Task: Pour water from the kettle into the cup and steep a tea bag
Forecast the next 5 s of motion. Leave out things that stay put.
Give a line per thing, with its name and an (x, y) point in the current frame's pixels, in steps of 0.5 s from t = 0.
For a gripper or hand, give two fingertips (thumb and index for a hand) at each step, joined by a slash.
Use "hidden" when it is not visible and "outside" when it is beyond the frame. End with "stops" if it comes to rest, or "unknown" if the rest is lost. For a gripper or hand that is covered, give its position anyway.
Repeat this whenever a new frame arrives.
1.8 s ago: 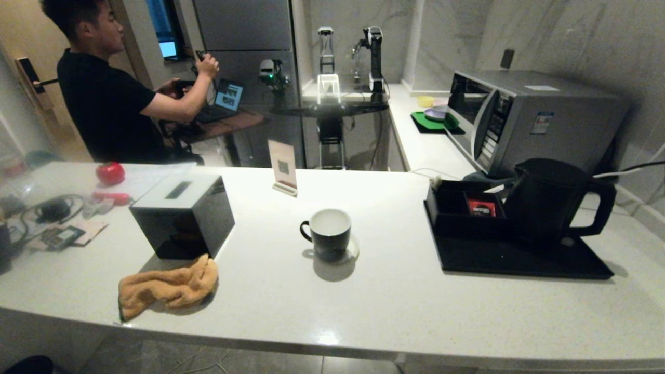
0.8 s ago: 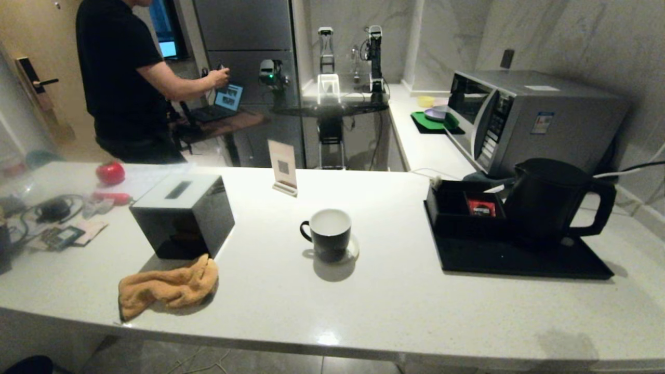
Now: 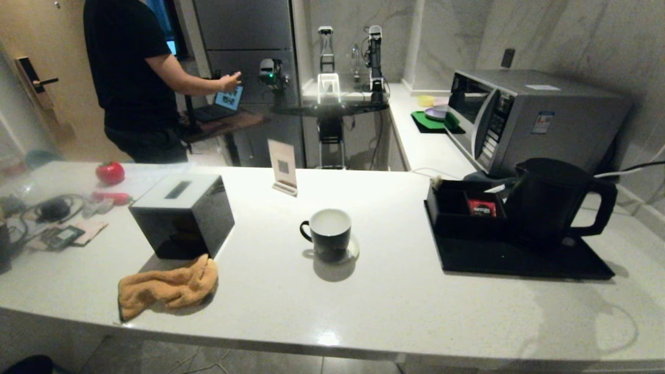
hand on the right: (236, 75)/(241, 73) (241, 80)/(248, 80) (234, 70)/(241, 70) (227, 58)/(233, 60) (220, 49)/(225, 51) (217, 47)/(222, 50) (215, 46)/(219, 49) (216, 46)/(220, 49) (218, 47)/(222, 50) (225, 55)/(232, 57) (234, 73)/(245, 74)
robot's right gripper: outside (616, 237)/(664, 243) (589, 230)/(641, 237) (584, 218)/(638, 226) (579, 210)/(632, 217) (573, 203)/(626, 210) (570, 195)/(622, 202) (573, 190)/(626, 197) (579, 182)/(633, 190) (582, 182)/(631, 188) (598, 186)/(615, 188)

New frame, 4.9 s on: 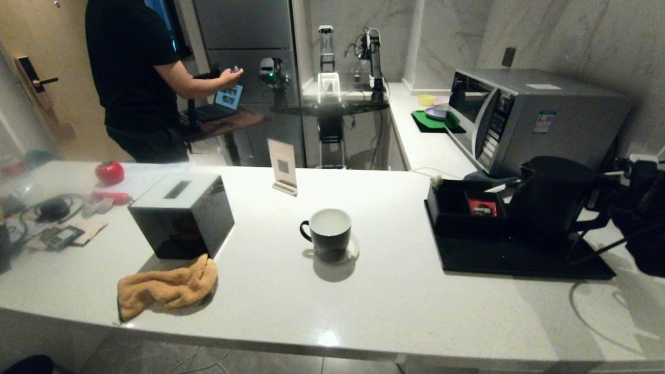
black electric kettle: (554, 202) (557, 202) (558, 202) (563, 202) (568, 201) (575, 197) (575, 190) (548, 173) (509, 171) (472, 177) (452, 182)
hand on the right: (232, 70)/(243, 71) (239, 81)/(248, 82) (242, 84)/(249, 81) (243, 88)/(251, 84) (245, 91)/(255, 90) (248, 95)/(257, 95) (251, 96)/(260, 96) (251, 97)/(262, 98) (251, 96)/(261, 97) (251, 95)/(261, 96) (251, 92)/(261, 92)
robot's right gripper: (593, 185)/(620, 189) (598, 187)/(614, 189) (601, 184)/(617, 186) (607, 178)/(624, 181) (613, 175)/(631, 178) (624, 170)/(643, 172) (635, 166)/(655, 169) (604, 142)/(624, 144) (560, 132)/(579, 132) (519, 137)/(537, 137) (493, 142)/(510, 141)

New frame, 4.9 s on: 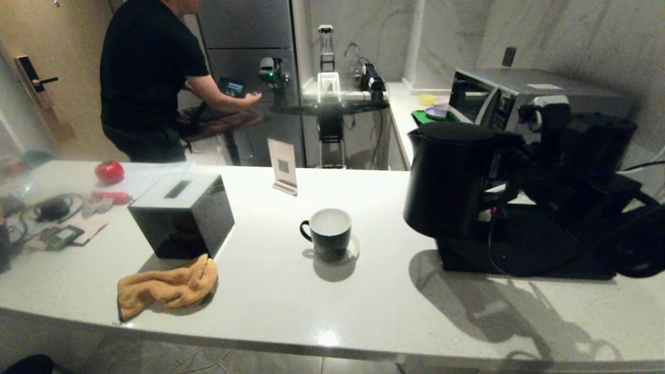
black electric kettle: (455, 181) (444, 186) (432, 192) (421, 197) (414, 199) (412, 201) (409, 202) (408, 201) (407, 198) (405, 196) (401, 196)
hand on the right: (251, 94)/(261, 94) (251, 89)/(260, 88) (250, 85)/(259, 83) (249, 81)/(258, 78) (246, 76)/(254, 72) (244, 76)/(253, 73) (240, 74)/(250, 72) (236, 68)/(243, 67) (230, 59)/(236, 61) (223, 53)/(229, 55) (220, 52)/(226, 54)
robot's right gripper: (498, 142)/(516, 142) (479, 148)/(496, 147) (468, 153)/(484, 152) (457, 158)/(473, 156) (450, 159)/(465, 157) (447, 161)/(462, 158) (442, 162)/(457, 159) (438, 159)/(452, 154) (438, 153)/(452, 148) (433, 148)/(447, 142) (424, 148)/(437, 140)

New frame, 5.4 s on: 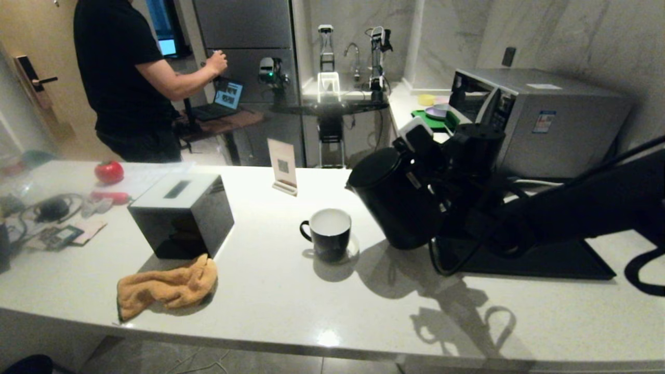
hand on the right: (218, 52)/(224, 54) (224, 63)/(230, 64) (227, 71)/(234, 73) (227, 73)/(234, 75) (219, 73)/(226, 75) (215, 76)/(223, 78) (213, 80)/(222, 82) stops
robot's right gripper: (417, 146)/(429, 137) (415, 148)/(427, 139) (409, 148)/(420, 138) (405, 144)/(416, 134) (402, 144)/(412, 134) (402, 144)/(411, 134) (400, 145)/(408, 134) (395, 147)/(402, 135) stops

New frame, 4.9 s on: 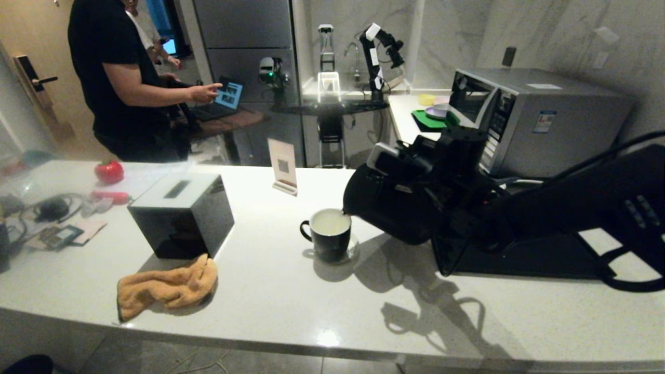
black electric kettle: (397, 199) (396, 198) (395, 197) (394, 196) (394, 195) (393, 194) (393, 194) (391, 196) (393, 197) (401, 193) (412, 182)
hand on the right: (212, 85)/(222, 85) (212, 80)/(221, 79) (211, 75)/(220, 72) (213, 69)/(221, 64) (216, 67)/(224, 62) (221, 68)/(229, 63) (228, 68)/(236, 64) (236, 72)/(244, 69) (243, 79)/(252, 76) (243, 86)/(254, 84) (242, 90)/(254, 89)
hand on the left: outside outside outside outside outside outside outside (184, 84)/(191, 89) outside outside (205, 82)/(212, 85)
robot's right gripper: (396, 148)/(402, 137) (394, 147)/(400, 136) (393, 144)/(399, 133) (393, 144)/(399, 132) (393, 141)/(399, 130) (393, 141)/(398, 130) (394, 140)/(400, 128) (395, 139)/(402, 128) (397, 139)/(405, 129) (415, 137)/(424, 127) (428, 124)/(438, 114)

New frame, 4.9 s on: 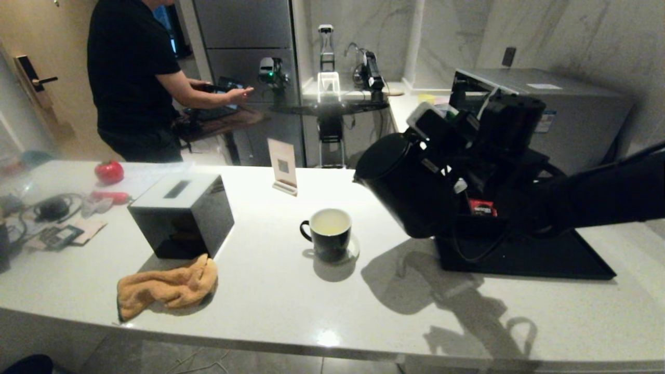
black electric kettle: (409, 184) (429, 173) (452, 167) (496, 168) (538, 169) (571, 176) (574, 186) (574, 195) (570, 203) (565, 204) (561, 205)
robot's right gripper: (426, 126)/(435, 115) (449, 116)/(460, 107) (483, 114)/(496, 106) (534, 117)/(549, 111) (582, 125)/(599, 121) (625, 140)/(644, 138) (628, 154)/(646, 153) (626, 166)/(643, 167) (615, 172)/(631, 173) (607, 178)/(623, 179) (602, 178)/(618, 178)

